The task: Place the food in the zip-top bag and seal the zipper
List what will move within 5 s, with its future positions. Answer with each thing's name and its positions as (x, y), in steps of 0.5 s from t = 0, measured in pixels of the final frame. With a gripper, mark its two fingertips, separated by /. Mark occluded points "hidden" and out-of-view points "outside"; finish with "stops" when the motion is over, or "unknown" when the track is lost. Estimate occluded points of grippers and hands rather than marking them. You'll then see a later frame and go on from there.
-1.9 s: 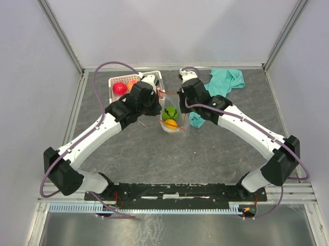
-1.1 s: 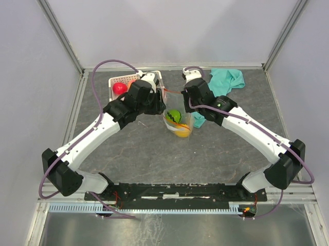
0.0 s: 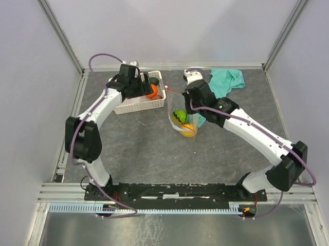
clear zip-top bag: (182, 113) (182, 115) (181, 116) (181, 116) (183, 115) (181, 116) (179, 116) (178, 116) stops
small green watermelon: (179, 116) (178, 117) (177, 118) (177, 118) (179, 118) (178, 118) (174, 118) (172, 118) (177, 118) stops
orange: (151, 91) (151, 92) (151, 92) (150, 91) (147, 86) (146, 85) (152, 89) (164, 99) (171, 108) (169, 107) (171, 113)
robot's left gripper: (138, 95)/(152, 92) (142, 93)/(155, 89) (145, 95)/(157, 92) (145, 95)/(157, 93) (142, 92)/(154, 91) (137, 92)/(151, 92) (144, 90)/(158, 96) (163, 101)/(173, 112) (165, 109)/(176, 118) (158, 108)/(171, 114) (159, 109)/(173, 111)
robot's right gripper: (187, 104)/(187, 104) (186, 105)/(186, 105) (186, 105)/(186, 105) (186, 105)/(186, 105) (185, 106)/(185, 106) (183, 106)/(183, 106) (181, 103)/(181, 103) (181, 104)/(181, 104) (181, 104)/(181, 104) (180, 105)/(180, 105) (177, 106)/(177, 106)

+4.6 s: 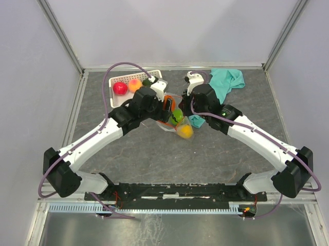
clear zip-top bag: (176, 116) (177, 117) (177, 118) (177, 119) (174, 116) (171, 114) (175, 112) (182, 109) (190, 112) (195, 114) (195, 116)
small green watermelon: (176, 116) (176, 118) (176, 119) (175, 119) (171, 116) (166, 112) (169, 111) (180, 106) (187, 109) (192, 110) (193, 111)
yellow lemon: (185, 131) (186, 132) (187, 132) (188, 132) (177, 131) (166, 129) (170, 128) (181, 122) (193, 124) (201, 125) (201, 126)
orange: (168, 106) (171, 115) (174, 124) (176, 129) (174, 127) (172, 126) (176, 125) (184, 122) (192, 124) (195, 125) (194, 126)
robot's left gripper: (158, 108)/(171, 113) (160, 109)/(174, 111) (150, 109)/(165, 111) (153, 114)/(161, 114) (165, 103)/(165, 103) (169, 104)/(169, 104) (167, 102)/(167, 102) (169, 100)/(172, 101) (161, 97)/(174, 100) (143, 95)/(157, 95) (145, 96)/(158, 95)
robot's right gripper: (180, 105)/(180, 105) (176, 106)/(176, 106) (177, 106)/(177, 106) (178, 106)/(178, 106) (184, 106)/(185, 106) (178, 99)/(183, 97) (185, 94)/(185, 94) (193, 93)/(193, 93) (201, 94)/(201, 94) (202, 96)/(202, 96) (202, 97)/(202, 97)

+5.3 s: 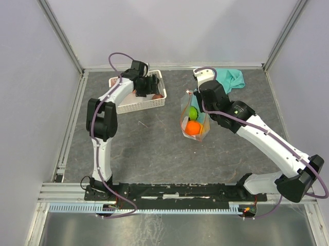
brown round fruit: (158, 98) (153, 97) (152, 96) (151, 96) (158, 98) (173, 107) (188, 117) (190, 121) (188, 124) (188, 128) (187, 131)
robot's left gripper: (147, 96)/(159, 94) (153, 102)/(162, 100) (151, 103)/(160, 101) (146, 94)/(156, 93) (155, 99)/(165, 101) (171, 99)/(179, 108) (189, 113)/(196, 124) (190, 114)/(198, 125) (187, 113)/(196, 124) (183, 112)/(194, 123) (171, 113)/(182, 120)
robot's right gripper: (202, 98)/(202, 98) (203, 99)/(203, 99) (202, 99)/(202, 99) (200, 101)/(200, 101) (198, 101)/(198, 101) (197, 101)/(197, 101) stops

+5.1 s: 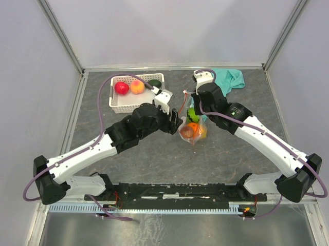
clear zip-top bag: (193, 120) (191, 118) (189, 118) (187, 117) (189, 116) (190, 114) (193, 114) stops
small green watermelon: (193, 115) (192, 116) (187, 117) (182, 117) (185, 115) (189, 112) stops
yellow lemon: (200, 133) (197, 134) (189, 135) (182, 136) (187, 133) (192, 131) (195, 130) stops
orange: (192, 129) (191, 130) (186, 131) (182, 132) (185, 130) (188, 128) (191, 127) stops
brown round fruit: (187, 132) (185, 132) (187, 130) (190, 129) (193, 124) (197, 118) (199, 116) stops
robot's left gripper: (171, 114)/(182, 120) (180, 120)/(180, 120) (179, 116)/(179, 116) (179, 117)/(179, 117) (175, 116)/(175, 116) (177, 111)/(177, 111) (174, 108)/(181, 110) (148, 94)/(163, 95) (135, 95)/(150, 93) (130, 89)/(145, 87) (131, 87)/(145, 85)
robot's right gripper: (196, 103)/(196, 103) (196, 102)/(196, 102) (200, 101)/(200, 101) (200, 100)/(200, 100) (203, 98)/(203, 98) (202, 98)/(202, 98) (201, 99)/(201, 99) (200, 98)/(200, 98) (197, 99)/(197, 99) (196, 99)/(196, 99) (195, 100)/(195, 100)

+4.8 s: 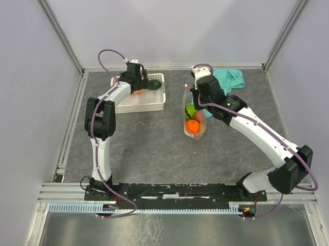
clear zip-top bag: (195, 114) (194, 114) (194, 114) (194, 114) (193, 116) (193, 117) (193, 117) (193, 117) (191, 117) (189, 117) (188, 116)
orange: (192, 127) (191, 127) (191, 127) (191, 127) (190, 127) (190, 128) (190, 129) (191, 130) (187, 129) (185, 127) (183, 125)
peach: (137, 87) (139, 87) (139, 88) (139, 86) (140, 84) (153, 96) (170, 108) (184, 116) (182, 117) (179, 112) (180, 108)
robot's left gripper: (131, 88)/(145, 86) (131, 84)/(145, 83) (134, 87)/(147, 86) (132, 86)/(146, 85) (133, 85)/(148, 85) (149, 93)/(164, 99) (168, 102)/(179, 114) (184, 110)/(193, 124) (176, 113)/(187, 124) (175, 107)/(189, 116) (170, 105)/(186, 108)
robot's right gripper: (196, 100)/(196, 100) (195, 101)/(195, 101) (194, 102)/(194, 102) (194, 102)/(194, 102) (194, 101)/(194, 101) (195, 102)/(195, 102) (193, 103)/(193, 103) (193, 104)/(193, 104) (192, 104)/(192, 104) (189, 106)/(189, 106) (188, 106)/(188, 106)

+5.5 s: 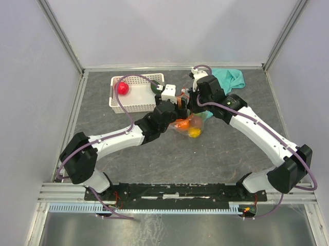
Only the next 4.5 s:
small green watermelon: (194, 112) (192, 112) (191, 113) (189, 114) (188, 116) (182, 114) (184, 116) (187, 111) stops
yellow lemon: (194, 132) (195, 131) (196, 131) (194, 134) (191, 136) (180, 133) (183, 138) (184, 134) stops
orange: (181, 124) (181, 125) (181, 126) (182, 127) (183, 129) (173, 124) (176, 125) (179, 119) stops
peach: (179, 105) (180, 117) (180, 129) (183, 130) (186, 131) (186, 124) (191, 122) (191, 121) (192, 122) (193, 124)
robot's left gripper: (170, 103)/(187, 105) (171, 105)/(188, 109) (163, 108)/(180, 111) (164, 124)/(173, 126) (178, 124)/(178, 124) (177, 117)/(177, 117) (181, 114)/(181, 114) (175, 115)/(176, 116) (161, 108)/(173, 108) (133, 95)/(149, 94)
robot's right gripper: (188, 106)/(188, 106) (189, 106)/(189, 106) (189, 106)/(189, 106) (189, 106)/(189, 106) (193, 104)/(193, 104) (197, 103)/(197, 103) (201, 98)/(201, 98) (202, 99)/(202, 99) (200, 103)/(200, 103) (201, 102)/(201, 102)

